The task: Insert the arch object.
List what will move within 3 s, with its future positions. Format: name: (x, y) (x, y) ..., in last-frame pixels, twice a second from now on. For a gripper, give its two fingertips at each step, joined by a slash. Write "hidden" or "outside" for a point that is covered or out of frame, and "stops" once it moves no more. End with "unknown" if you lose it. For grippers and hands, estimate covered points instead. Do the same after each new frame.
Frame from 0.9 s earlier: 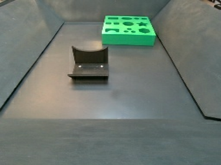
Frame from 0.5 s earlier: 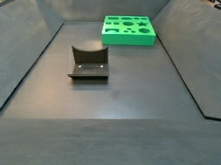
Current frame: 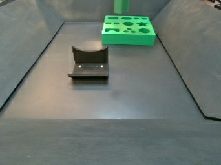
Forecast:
green arch peg: (122, 1) (121, 4) (118, 9) (115, 13) (112, 18) stops
robot gripper: outside (123, 1)/(121, 0) (119, 6)/(118, 4) (115, 10)/(115, 8) (112, 15)/(112, 13) stops

